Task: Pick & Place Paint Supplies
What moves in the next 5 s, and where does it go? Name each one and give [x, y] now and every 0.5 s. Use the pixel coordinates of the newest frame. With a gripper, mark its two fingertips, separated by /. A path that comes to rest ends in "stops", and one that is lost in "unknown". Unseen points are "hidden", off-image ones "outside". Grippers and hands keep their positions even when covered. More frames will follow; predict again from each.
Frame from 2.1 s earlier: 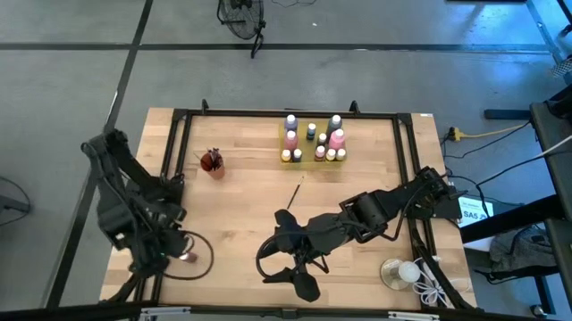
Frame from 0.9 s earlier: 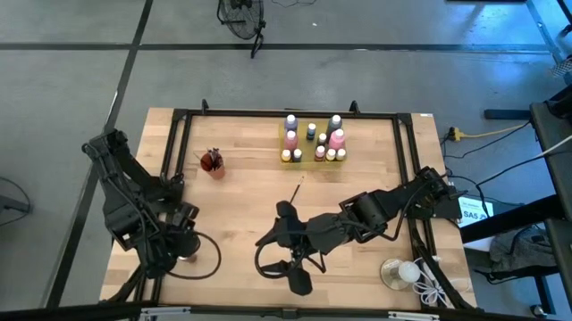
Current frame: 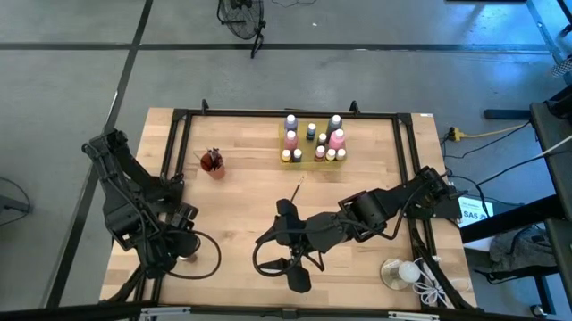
robot's left gripper: [195, 237]/[188, 251] [195, 236]/[188, 251] [192, 228]/[181, 250] [185, 227]/[176, 250] [182, 230]/[175, 254] [183, 234]/[177, 258] [185, 241]/[178, 265] [185, 241]/[177, 263] [188, 245]/[179, 266] [189, 244]/[182, 262] [191, 246]/[185, 263]
robot's right gripper: [258, 266]/[256, 242] [258, 265]/[257, 242] [258, 264]/[256, 241] [257, 264]/[256, 241] [257, 264]/[256, 241] [257, 266]/[256, 242] [255, 267]/[254, 243] [251, 258]/[251, 235] [246, 251]/[247, 229] [247, 255]/[247, 232] [249, 260]/[248, 237]

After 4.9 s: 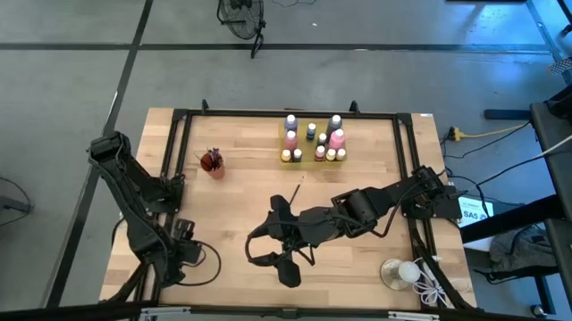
robot's left gripper: [190, 246]/[184, 263] [193, 245]/[187, 262] [191, 246]/[185, 263] [191, 248]/[186, 264] [191, 249]/[185, 264] [191, 249]/[186, 263] [191, 252]/[186, 265] [188, 255]/[185, 263] [186, 228]/[183, 236] [216, 208]/[211, 216] [249, 163]/[245, 171]
robot's right gripper: [249, 260]/[248, 237] [249, 260]/[248, 237] [251, 265]/[250, 242] [251, 266]/[249, 242] [250, 268]/[249, 244] [251, 270]/[249, 246] [252, 272]/[249, 248] [251, 272]/[250, 248] [257, 278]/[255, 254] [283, 243]/[290, 224] [307, 220]/[315, 202]

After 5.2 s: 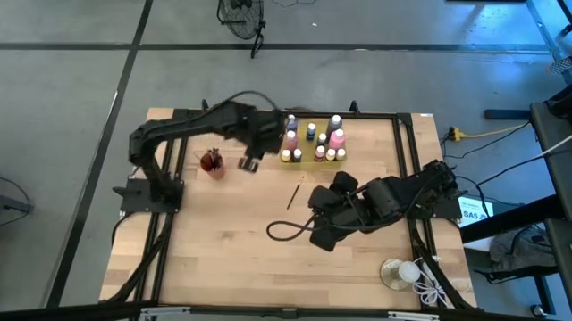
robot's left gripper: [264, 147]/[261, 154] [273, 129]/[273, 136] [279, 128]/[278, 135] [281, 130]/[280, 137] [284, 131]/[283, 138] [283, 133]/[282, 139] [283, 136]/[282, 143] [284, 136]/[283, 143] [284, 136]/[283, 144] [281, 131]/[280, 142] [268, 124]/[268, 136]
robot's right gripper: [313, 218]/[321, 200] [320, 204]/[328, 186] [321, 198]/[330, 181] [321, 197]/[329, 180] [321, 195]/[329, 178] [320, 193]/[329, 176] stops

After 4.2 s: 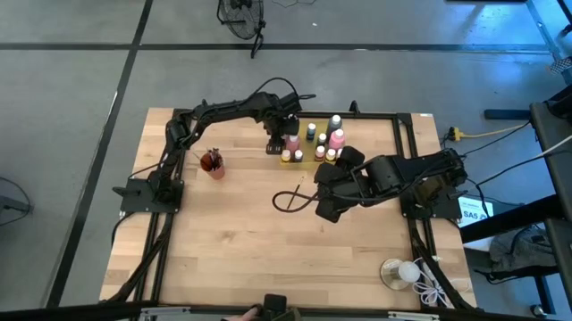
robot's left gripper: [284, 136]/[282, 145] [278, 128]/[277, 139] [259, 135]/[261, 146] [273, 160]/[276, 171] [295, 191]/[299, 201] [306, 180]/[314, 186] [306, 175]/[313, 180] [303, 180]/[310, 185] [306, 181]/[313, 186] [284, 189]/[283, 198] [278, 192]/[275, 201]
robot's right gripper: [320, 189]/[328, 172] [320, 190]/[328, 172] [320, 192]/[329, 175] [318, 215]/[330, 201] [337, 257]/[347, 241] [378, 277]/[380, 255] [387, 282]/[386, 259] [389, 284]/[388, 261] [389, 284]/[388, 261] [391, 285]/[389, 262] [384, 279]/[385, 257]

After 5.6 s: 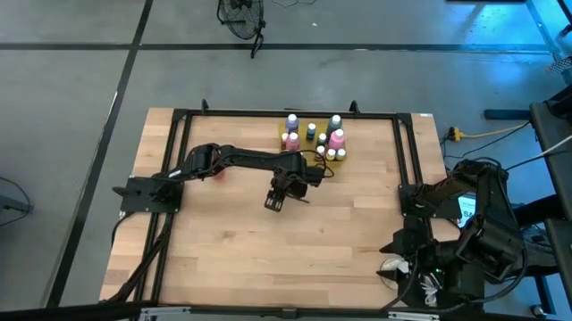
thin paintbrush: [291, 197] [291, 197] [291, 197] [291, 197] [289, 195] [286, 193] [284, 192] hidden hidden hidden [196, 147]
robot's left gripper: [277, 187]/[274, 196] [277, 187]/[274, 195] [277, 191]/[274, 199] [275, 193]/[272, 200] [274, 195]/[274, 196] [273, 194]/[273, 194] [256, 185]/[256, 185] [244, 172]/[244, 172] [214, 141]/[214, 141] [188, 113]/[188, 113] [172, 115]/[172, 115]
robot's right gripper: [377, 273]/[381, 252] [377, 272]/[380, 251] [376, 271]/[379, 250] [375, 271]/[379, 250] [374, 270]/[378, 250] [373, 271]/[377, 251] [374, 271]/[377, 250] [365, 262]/[367, 239] [352, 249]/[355, 227] [328, 230]/[332, 210] [316, 204]/[323, 187]

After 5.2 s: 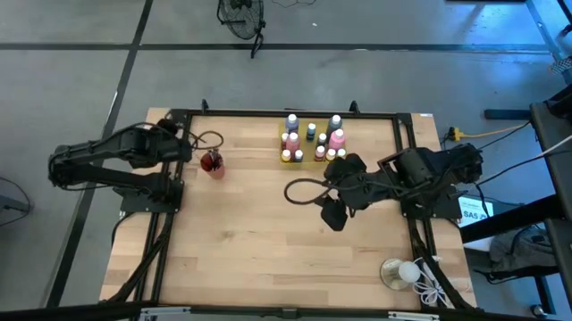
thin paintbrush: [196, 147] [204, 152] [207, 157] [209, 158] stops
robot's left gripper: [171, 120]/[171, 120] [189, 132]/[189, 132] [186, 138]/[186, 138] [188, 137]/[188, 137] [194, 139]/[194, 140] [197, 143]/[195, 143] [203, 138]/[198, 141] [201, 135]/[200, 141] [182, 135]/[182, 135] [170, 132]/[170, 132] [191, 150]/[191, 150]
robot's right gripper: [314, 202]/[322, 185] [311, 204]/[320, 188] [310, 205]/[319, 189] [311, 206]/[319, 190] [311, 208]/[319, 192] [311, 208]/[319, 192] [312, 209]/[319, 192] [350, 172]/[350, 172] [414, 121]/[414, 120] [403, 133]/[403, 133] [373, 158]/[373, 158]

